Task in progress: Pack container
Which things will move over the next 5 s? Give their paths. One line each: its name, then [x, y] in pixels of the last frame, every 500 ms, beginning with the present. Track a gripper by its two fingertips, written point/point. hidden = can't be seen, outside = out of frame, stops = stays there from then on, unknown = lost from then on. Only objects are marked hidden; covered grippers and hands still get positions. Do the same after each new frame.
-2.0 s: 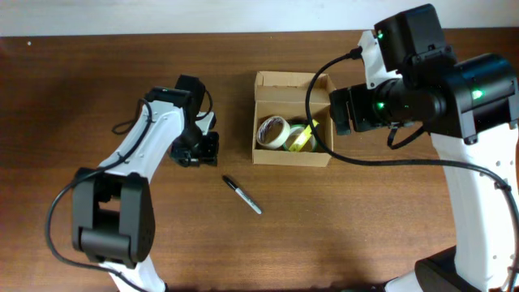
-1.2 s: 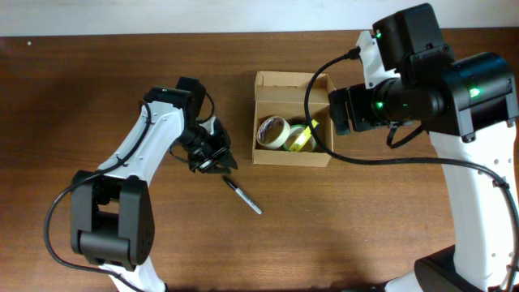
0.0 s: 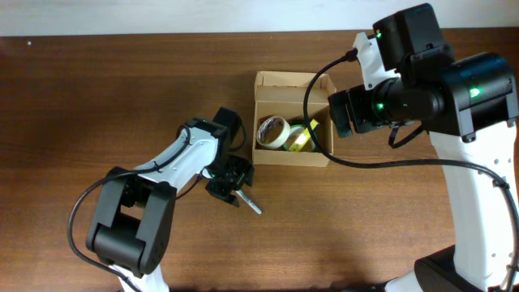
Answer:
black and grey marker: [242, 195] [242, 195] [242, 195] [235, 193] [218, 174] [204, 142] [212, 128] [238, 124] [261, 123] [268, 125] [265, 132]
robot's left gripper: [237, 205]/[248, 187] [238, 208]/[249, 190] [244, 197]/[244, 197] [241, 196]/[242, 195] [215, 175]/[216, 175] [202, 139]/[202, 139] [213, 118]/[213, 118] [238, 111]/[238, 111] [267, 97]/[267, 97] [278, 111]/[278, 111] [277, 124]/[278, 125]
robot's right gripper: [334, 115]/[383, 99] [334, 115]/[383, 99] [334, 115]/[383, 99] [334, 115]/[383, 98] [334, 115]/[383, 98] [334, 115]/[383, 98] [344, 108]/[395, 92] [402, 78]/[475, 66] [425, 108]/[502, 92] [403, 120]/[473, 96] [398, 122]/[466, 97]

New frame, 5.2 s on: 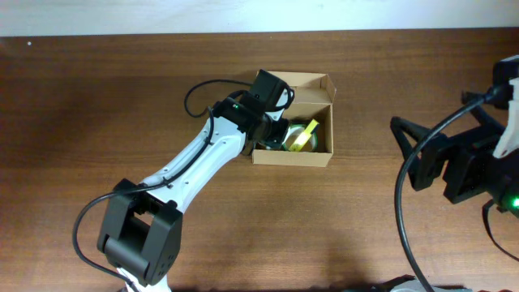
black and grey marker: [264, 135] [261, 144] [256, 150] [247, 153] stops
cardboard box: [293, 119] [287, 126] [281, 133] [272, 138] [268, 141] stops
white tape roll: [274, 135] [271, 144] [269, 149] hidden hidden [249, 154] stops
green tape roll: [299, 139] [296, 146] [290, 153] [281, 159] [276, 162] stops
yellow highlighter: [303, 136] [299, 142] [293, 149] [285, 156] [280, 159] stops
robot's left gripper: [274, 132]/[274, 132] [267, 145]/[267, 145] [258, 159]/[259, 159] [249, 161]/[252, 163] [236, 146]/[269, 165] [251, 65]/[292, 83] [167, 83]/[190, 81] [187, 120]/[187, 120] [201, 111]/[201, 111] [222, 125]/[222, 125] [231, 115]/[231, 115]
robot's right gripper: [394, 121]/[461, 97] [393, 121]/[459, 97] [394, 121]/[460, 97] [386, 120]/[451, 98] [387, 119]/[452, 98] [362, 114]/[420, 99] [391, 141]/[396, 141] [379, 137]/[379, 137] [342, 147]/[342, 147] [342, 149]/[342, 149] [339, 155]/[348, 156]

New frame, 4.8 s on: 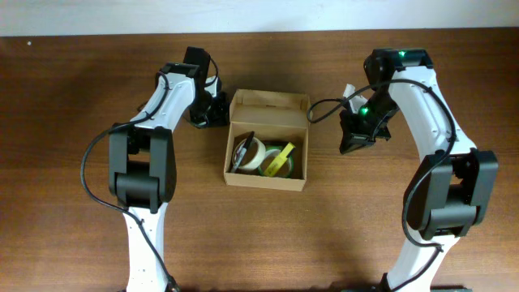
cardboard box: [268, 141] [269, 140] [269, 140] [269, 140] [271, 140] [273, 140] [275, 141] [275, 141] [275, 141] [277, 135] [279, 130]
robot's left gripper: [227, 123]/[227, 123] [215, 116]/[235, 104] [203, 111]/[225, 92] [224, 109]/[233, 86] [241, 97]/[244, 76] [245, 97]/[246, 75] [253, 104]/[255, 81] [256, 107]/[259, 84] [257, 108]/[258, 85] [258, 105]/[258, 82] [258, 85]/[258, 64]
robot's right gripper: [343, 151]/[343, 151] [336, 160]/[354, 161] stops

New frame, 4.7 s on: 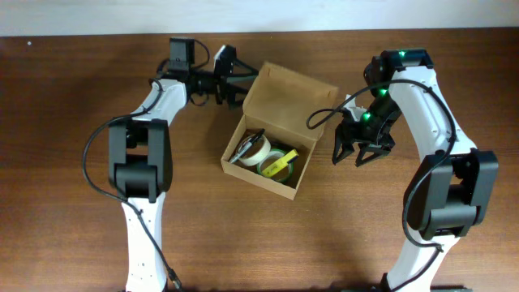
black and grey marker: [247, 146] [247, 146] [247, 146] [247, 146] [247, 146] [247, 146] [247, 146] [249, 147] [263, 153] [286, 169] [286, 169]
cardboard box: [279, 131] [279, 130] [278, 132] [278, 131] [277, 140] [276, 141] [276, 141] [276, 142] [292, 149] [316, 168] [316, 168]
white tape roll: [254, 149] [254, 149] [254, 149] [254, 149] [254, 149] [254, 149] [254, 149] [255, 150] [270, 157] [292, 174] [292, 174]
green tape roll: [275, 165] [275, 165] [275, 165] [275, 165] [275, 165] [275, 165] [275, 165] [275, 167] [291, 174] [311, 194] [311, 194]
yellow highlighter: [280, 164] [280, 164] [280, 164] [280, 164] [280, 164] [280, 164] [280, 164] [281, 164] [296, 171] [317, 192] [317, 192]
robot's left gripper: [258, 96]/[258, 73] [258, 85]/[258, 64] [258, 86]/[258, 63] [257, 67]/[256, 46] [255, 88]/[254, 62] [214, 109]/[240, 96] [213, 119]/[240, 120] [223, 136]/[223, 136] [242, 163]/[242, 163] [258, 173]/[258, 173] [228, 146]/[228, 146]
robot's right gripper: [336, 162]/[356, 164] [341, 154]/[362, 157] [380, 132]/[404, 136] [380, 132]/[406, 136] [381, 132]/[404, 136] [395, 136]/[410, 137] [379, 138]/[382, 138] [374, 139]/[374, 139] [376, 136]/[376, 136] [374, 145]/[374, 145] [376, 174]/[376, 174]

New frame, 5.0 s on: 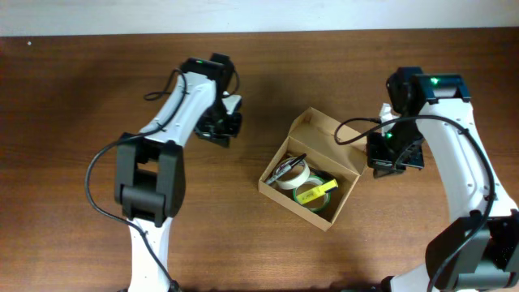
black and grey marker: [286, 169] [280, 172] [274, 175] [268, 178] [258, 184] [255, 186] [255, 186] [255, 186] [255, 186] [256, 181] [257, 177]
cardboard box: [316, 168] [309, 166] [302, 164] [295, 161] [283, 164] [278, 165] [278, 165] [278, 165] [278, 165] [282, 164] [285, 163]
white tape roll: [292, 174] [286, 175] [280, 177] [274, 179] [265, 183] [261, 184] [261, 184] [261, 184] [261, 184] [263, 181] [264, 179]
green tape roll: [311, 194] [308, 191] [305, 188] [302, 186] [294, 186] [290, 187] stops
yellow highlighter: [317, 192] [313, 189] [309, 186] [305, 183] [296, 183] stops
robot's left gripper: [228, 146]/[228, 146] [217, 139]/[217, 139] [213, 133]/[213, 133] [210, 125]/[210, 125] [214, 126]/[214, 126] [214, 132]/[214, 132] [212, 134]/[212, 134] [218, 144]/[218, 144] [231, 135]/[231, 135] [241, 135]/[241, 135] [248, 136]/[248, 136]
robot's right gripper: [376, 174]/[376, 174] [374, 181]/[374, 181] [362, 165]/[363, 165] [333, 162]/[334, 162] [319, 161]/[332, 168] [323, 168]/[337, 173] [327, 170]/[341, 174] [329, 169]/[344, 173] [330, 160]/[346, 163] stops

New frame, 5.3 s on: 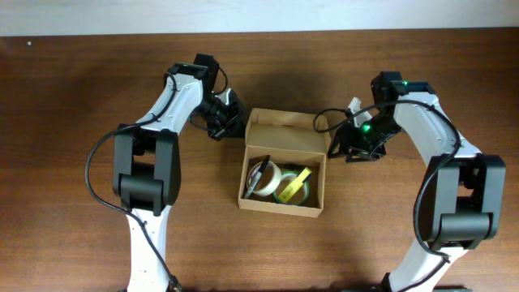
black and grey marker: [257, 177] [257, 176] [258, 174] [260, 170] [261, 169] [261, 169] [261, 169] [255, 169] [250, 164] [245, 154] [241, 144]
cardboard box: [285, 162] [285, 160] [286, 155] [291, 157] [291, 161] [291, 162] [291, 162] [284, 160] [278, 153] [274, 143] [270, 133]
white tape roll: [264, 178] [264, 178] [265, 176] [267, 173] [268, 172] [268, 172] [268, 172] [262, 172] [256, 166] [252, 157] [248, 148]
green tape roll: [290, 189] [290, 189] [290, 188] [290, 188] [290, 188] [290, 188] [290, 188] [286, 185] [281, 179] [276, 172] [272, 164]
yellow highlighter: [294, 185] [294, 185] [294, 185] [295, 185] [295, 185] [295, 185] [295, 185] [291, 183] [286, 177] [281, 169] [277, 161]
robot's left gripper: [250, 136]/[250, 136] [252, 130]/[252, 130] [255, 124]/[255, 124] [261, 119]/[261, 119] [255, 115]/[255, 115] [236, 136]/[236, 136] [236, 145]/[236, 145] [251, 147]/[251, 147] [253, 132]/[253, 132] [255, 115]/[255, 115] [251, 112]/[251, 112]
robot's right gripper: [330, 156]/[346, 160] [329, 151]/[346, 156] [330, 149]/[350, 154] [343, 138]/[365, 148] [369, 124]/[389, 137] [349, 146]/[371, 155] [349, 163]/[371, 172] [325, 166]/[343, 170] [321, 153]/[338, 157] [318, 145]/[335, 149] [313, 144]/[345, 151]

